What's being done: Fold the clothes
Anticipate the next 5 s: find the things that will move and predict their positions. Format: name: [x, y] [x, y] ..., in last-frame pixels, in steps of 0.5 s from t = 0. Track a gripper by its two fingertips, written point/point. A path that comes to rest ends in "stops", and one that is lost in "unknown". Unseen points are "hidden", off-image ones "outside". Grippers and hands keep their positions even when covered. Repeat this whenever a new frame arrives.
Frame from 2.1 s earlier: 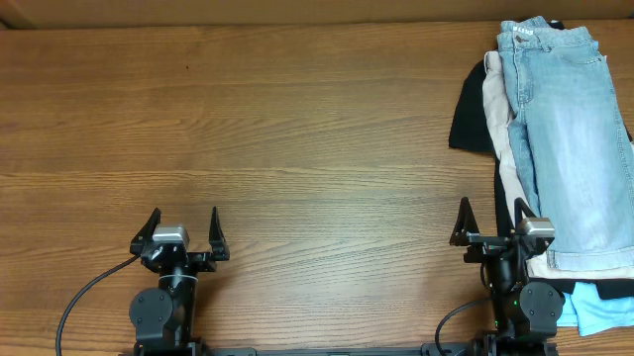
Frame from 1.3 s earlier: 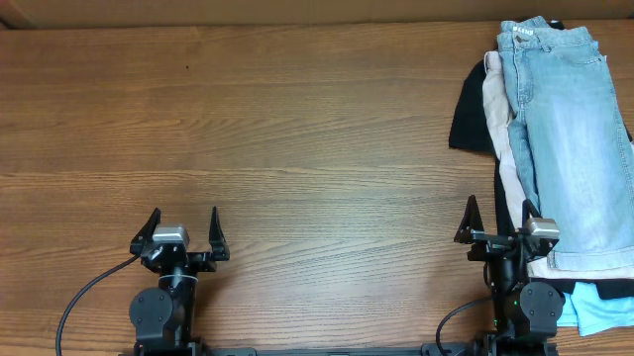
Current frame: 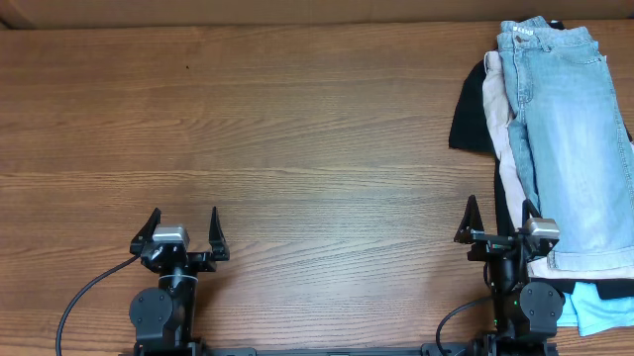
robot's left gripper: [160, 212]/[213, 210] [160, 212]/[213, 210] [160, 212]/[213, 210] [160, 212]/[213, 210] [160, 212]/[213, 210] [160, 212]/[213, 210] [159, 211]/[213, 209] [165, 212]/[221, 216] [167, 181]/[224, 188] [189, 164]/[237, 160] [208, 174]/[247, 165]
robot's right gripper: [472, 197]/[524, 202] [472, 197]/[524, 202] [472, 197]/[524, 202] [472, 197]/[524, 202] [472, 197]/[524, 202] [472, 197]/[524, 202] [475, 194]/[528, 198] [481, 193]/[538, 193] [495, 151]/[558, 150] [484, 96]/[541, 104] [489, 101]/[541, 116]

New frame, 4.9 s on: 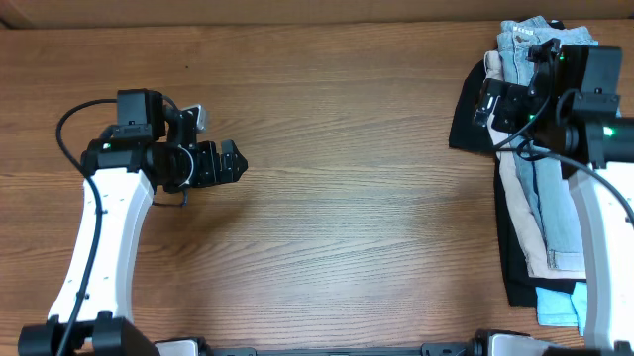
light blue denim shorts: [571, 146] [571, 146] [570, 145] [570, 144] [570, 144] [537, 152] [433, 189] [408, 198] stops
robot's left gripper: [205, 174]/[245, 165] [208, 173]/[248, 165] [208, 171]/[248, 163] [200, 162]/[244, 155] [190, 158]/[235, 152] [181, 152]/[227, 145] [137, 156]/[185, 141] [154, 156]/[202, 145] [168, 153]/[216, 146] [167, 154]/[216, 147] [143, 128]/[196, 121]
robot's right gripper: [478, 99]/[530, 111] [567, 120]/[605, 151] [526, 135]/[561, 156] [515, 137]/[546, 149] [538, 143]/[538, 143] [499, 127]/[500, 127] [335, 176]/[356, 170] [410, 123]/[444, 128] [436, 108]/[459, 115] [433, 126]/[444, 129] [436, 123]/[437, 124]

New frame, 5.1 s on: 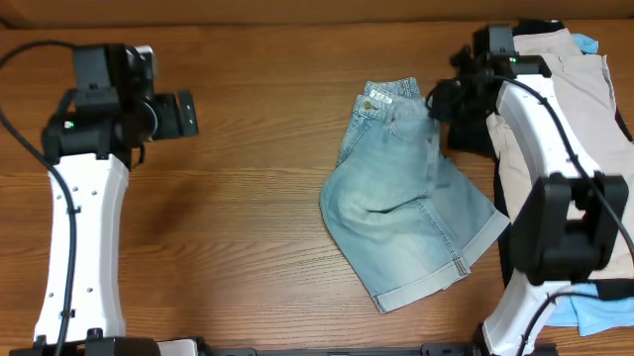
light blue denim shorts: [405, 201] [384, 198] [326, 196] [311, 198] [311, 198] [311, 198] [311, 198] [314, 192] [315, 186] [313, 183] [311, 181]
robot's left gripper: [135, 115]/[190, 109] [79, 94]/[141, 82] [49, 103]/[111, 86] [141, 108]/[196, 109] [223, 133]/[261, 142] [241, 150]/[278, 159] [235, 166]/[275, 171] [235, 142]/[277, 148] [210, 140]/[252, 138] [154, 104]/[204, 96] [135, 99]/[194, 86]
robot's right gripper: [427, 109]/[428, 109] [282, 119]/[283, 119] [217, 213]/[243, 201] [371, 143]/[408, 150] [388, 187]/[422, 193] [388, 208]/[421, 212] [390, 188]/[418, 191] [388, 152]/[414, 154] [381, 127]/[406, 129] [376, 91]/[422, 99] [427, 117]/[483, 138]

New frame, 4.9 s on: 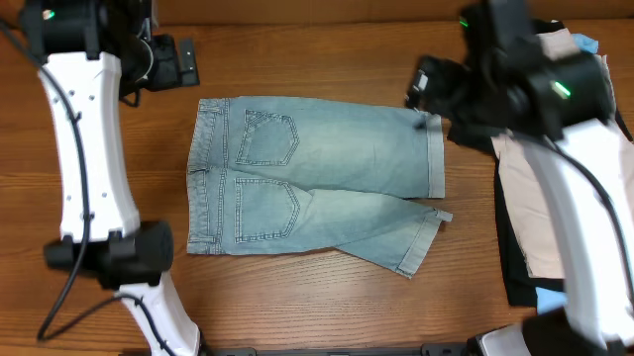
light blue denim shorts: [311, 181] [311, 181] [311, 180] [314, 177] [316, 174] [320, 179] [326, 189] [327, 192] [328, 198] [329, 203] [327, 208]
robot's left gripper: [139, 91]/[196, 79] [145, 176]/[205, 160] [182, 229]/[225, 202] [184, 233]/[226, 205] [180, 227]/[223, 202] [178, 227]/[223, 205] [182, 218]/[229, 203] [207, 252]/[246, 241] [206, 268]/[241, 257] [205, 263]/[208, 263] [197, 251]/[204, 250]
robot's right gripper: [416, 97]/[469, 116] [433, 168]/[478, 189] [405, 201]/[432, 218] [417, 226]/[417, 226] [423, 180]/[423, 180] [411, 268]/[449, 276] [387, 217]/[430, 228] [394, 199]/[438, 209] stops

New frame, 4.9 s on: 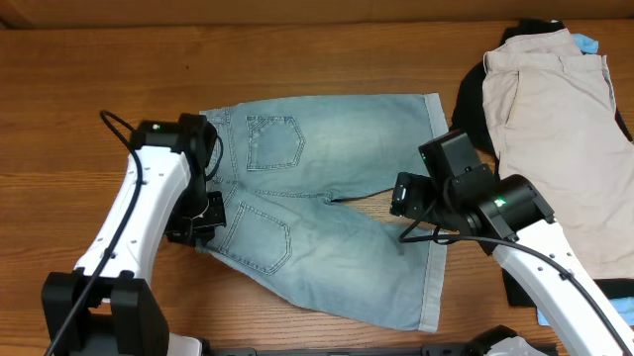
light blue denim shorts: [328, 207] [323, 211] [318, 216] [315, 214] [291, 204] [254, 188] stops
robot's left gripper: [196, 246]/[202, 245] [180, 262]/[235, 253] [220, 187]/[267, 187] [227, 193]/[270, 199] [177, 187]/[221, 181] [146, 158]/[196, 148] [153, 167]/[215, 151] [159, 281]/[192, 235] [159, 310]/[166, 265] [139, 304]/[143, 266] [144, 300]/[153, 272]
robot's right gripper: [396, 195]/[440, 206] [396, 196]/[440, 206] [394, 193]/[438, 203] [395, 191]/[439, 201] [372, 173]/[414, 181] [374, 161]/[424, 171] [417, 182]/[472, 197] [396, 211]/[446, 227] [383, 224]/[431, 236] [378, 222]/[425, 233] [376, 219]/[423, 229]

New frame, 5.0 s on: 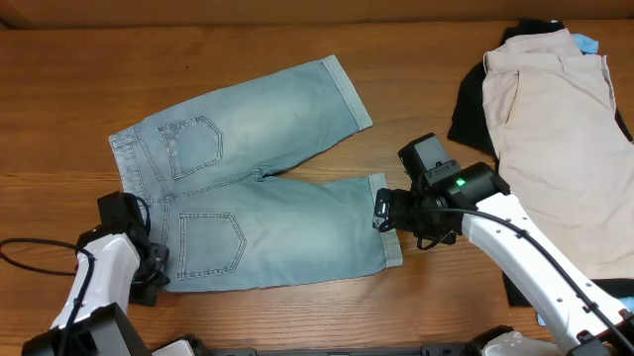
light blue denim shorts: [254, 188] [254, 188] [254, 188] [254, 188] [255, 179] [258, 164] [283, 182] [268, 174] [258, 170] [251, 169] [246, 170]
robot's left gripper: [144, 300]/[153, 272] [148, 282]/[150, 278] [150, 282]/[151, 279] [151, 282]/[153, 280] [166, 273]/[168, 271] [132, 229]/[134, 227] [140, 225]/[143, 223] [138, 230]/[140, 228] [137, 223]/[138, 222] [139, 223]/[140, 221] [120, 235]/[153, 196]
robot's right gripper: [376, 219]/[423, 229] [374, 223]/[414, 232] [384, 258]/[413, 266] [395, 266]/[400, 267] [403, 237]/[403, 237] [429, 197]/[429, 197] [453, 189]/[453, 189] [410, 123]/[410, 123] [376, 92]/[376, 92] [350, 77]/[350, 77] [328, 102]/[367, 101]

